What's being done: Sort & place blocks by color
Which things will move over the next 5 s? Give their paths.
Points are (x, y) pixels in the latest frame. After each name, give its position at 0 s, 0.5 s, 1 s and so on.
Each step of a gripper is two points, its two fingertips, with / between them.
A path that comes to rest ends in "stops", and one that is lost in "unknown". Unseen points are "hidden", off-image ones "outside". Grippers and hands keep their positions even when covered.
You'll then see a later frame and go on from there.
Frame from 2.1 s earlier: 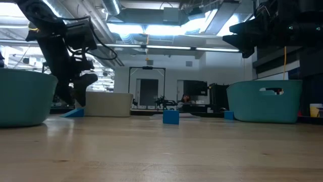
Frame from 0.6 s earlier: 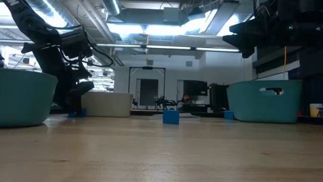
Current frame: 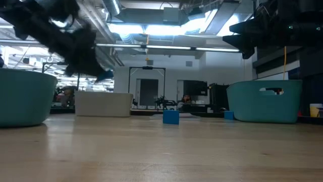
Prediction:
blue triangular block: (104, 76) (114, 30) hidden hidden hidden hidden hidden hidden hidden hidden hidden
robot's left gripper: (104, 79)/(107, 76) (120, 17)/(120, 11) (112, 9)/(109, 1) (15, 33)/(4, 23) outside outside outside (47, 42)/(34, 32) (120, 9)/outside (126, 25)/(122, 15) (127, 26)/(122, 16)

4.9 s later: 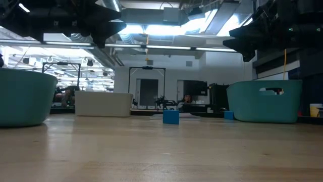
blue cube: (171, 117) (171, 117) (171, 117) (171, 117) (171, 117) (171, 117) (171, 117) (171, 90) (152, 56) (120, 30) (107, 18)
robot's left gripper: (126, 25)/(122, 16) (152, 54)/(152, 48) (181, 98)/(183, 97) (176, 107)/(176, 108) (180, 102)/(180, 103) (177, 119)/(177, 121) (177, 120)/(177, 122) (178, 109)/(178, 109) (151, 41)/(151, 38) (120, 28)/(119, 24) (119, 20)/(116, 15)

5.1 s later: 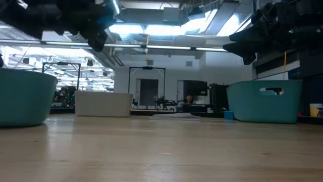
robot's left gripper: (115, 19)/(111, 12) (20, 52)/(13, 46) outside outside outside (86, 17)/(78, 9) (122, 20)/(118, 11) (120, 23)/(115, 14) stops
robot's right gripper: (228, 38)/(222, 47) (228, 38)/(222, 47) (228, 39)/(222, 48) (228, 39)/(222, 48) (228, 39)/(222, 48) (228, 39)/(222, 48) (228, 39)/(222, 47) (228, 38)/(222, 46) (259, 61)/(253, 72) outside outside

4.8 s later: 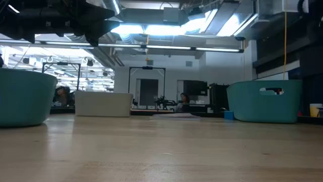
blue rectangular block: hidden hidden hidden hidden hidden hidden hidden (223, 59) (195, 49) (138, 44) (74, 42)
robot's right gripper: outside outside outside outside outside outside outside (232, 65)/(227, 71) (183, 43)/(179, 48) (152, 41)/(150, 46) (60, 21)/(61, 28)

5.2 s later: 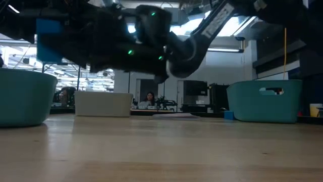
blue rectangular block: (49, 41) (32, 57) hidden hidden hidden hidden hidden hidden hidden hidden hidden
robot's right gripper: (41, 33)/(45, 39) (22, 49)/(28, 55) (24, 40)/(35, 55) (58, 52)/(56, 66) (153, 67)/(148, 74) (174, 54)/(170, 60) (173, 54)/(169, 60) (167, 57)/(169, 64) (188, 70)/(182, 85) outside/(315, 72) outside

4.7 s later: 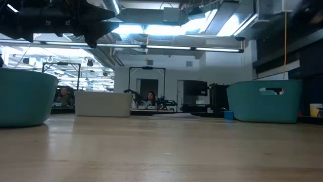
blue cylinder block: hidden hidden hidden hidden hidden hidden hidden (202, 80) (139, 37) (111, 26) (73, 42)
robot's right gripper: outside outside outside outside outside outside outside (199, 108)/(194, 106) (138, 18)/(138, 25) (137, 9)/(137, 15) (101, 34)/(102, 39)

